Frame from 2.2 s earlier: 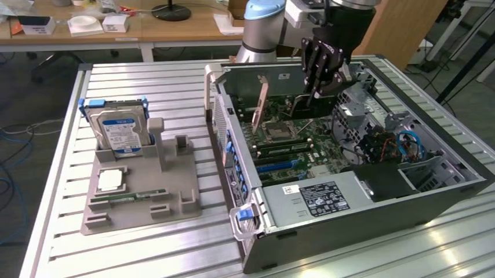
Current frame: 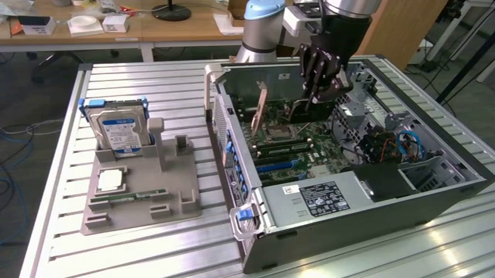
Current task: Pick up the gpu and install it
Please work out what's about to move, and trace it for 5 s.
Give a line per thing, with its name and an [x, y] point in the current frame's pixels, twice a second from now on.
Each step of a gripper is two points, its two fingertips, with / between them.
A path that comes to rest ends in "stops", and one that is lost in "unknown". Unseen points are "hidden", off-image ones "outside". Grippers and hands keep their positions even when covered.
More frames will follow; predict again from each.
black graphics card with metal bracket: [296, 112] [296, 114] [295, 114] [295, 115] [295, 116] [294, 119] [293, 122] [292, 124] [292, 125] [291, 126] [290, 129]
gripper: [306, 104]/[309, 110] [305, 106]/[309, 112] [305, 106]/[309, 112] [305, 107]/[309, 112] [304, 108]/[308, 114] [303, 111]/[307, 117] [302, 115]/[306, 120] [301, 117]/[305, 123] [301, 117]/[305, 123] [300, 119]/[304, 125] [300, 122]/[304, 127]

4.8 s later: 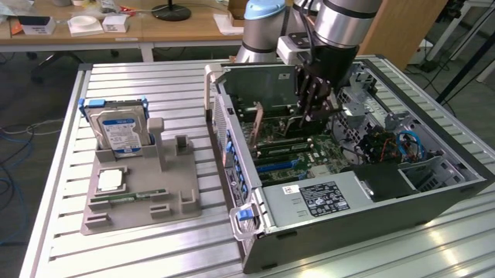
black graphics card with metal bracket: [291, 128] [290, 131] [289, 133] [289, 134] [289, 135] [289, 136] [288, 137] [288, 138] [288, 138] [288, 140] [286, 143]
gripper: [300, 121]/[304, 126] [300, 124]/[303, 129] [299, 127]/[303, 133] [299, 130]/[303, 136] [299, 130]/[303, 136] [299, 130]/[303, 136] [300, 131]/[303, 136] [300, 131]/[303, 137] [300, 132]/[304, 138] [300, 134]/[303, 139] [297, 136]/[300, 142]

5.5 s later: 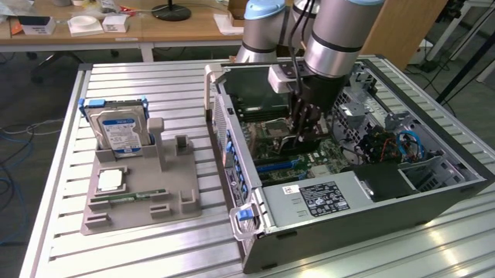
black graphics card with metal bracket: [284, 146] [283, 147] [282, 149] [280, 151] [279, 152] stops
gripper: [294, 140]/[297, 146] [292, 142]/[295, 148] [290, 144]/[293, 150] [288, 146]/[291, 151] [287, 146]/[290, 152] [287, 146]/[290, 152] [287, 147]/[289, 153] stops

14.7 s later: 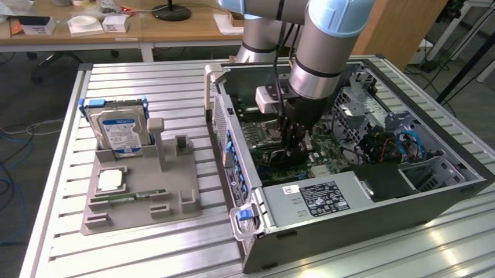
gripper: [283, 154]/[286, 160] [283, 154]/[285, 160] [282, 152]/[286, 161] [281, 149]/[288, 164] [281, 147]/[289, 164] [281, 146]/[289, 163] [282, 144]/[290, 161] [283, 141]/[291, 158] [283, 140]/[291, 157] [283, 140]/[291, 157] [285, 145]/[289, 153]

